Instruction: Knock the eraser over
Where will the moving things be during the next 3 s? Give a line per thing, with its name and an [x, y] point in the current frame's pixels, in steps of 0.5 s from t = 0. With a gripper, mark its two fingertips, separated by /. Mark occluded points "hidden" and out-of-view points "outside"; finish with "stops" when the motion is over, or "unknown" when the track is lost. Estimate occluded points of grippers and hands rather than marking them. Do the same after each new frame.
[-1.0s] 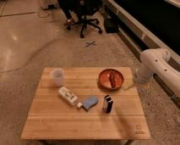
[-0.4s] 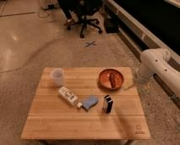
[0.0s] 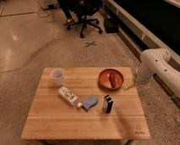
black and white eraser: [108, 104] [108, 104] [108, 104] [108, 104] [108, 104] [107, 105] [99, 109]
robot's right gripper: [142, 88]/[123, 89] [142, 88]/[123, 89] [142, 88]/[123, 89] [139, 90]/[121, 92] [133, 95]/[116, 98] [128, 97]/[111, 101] [123, 100]/[106, 104]

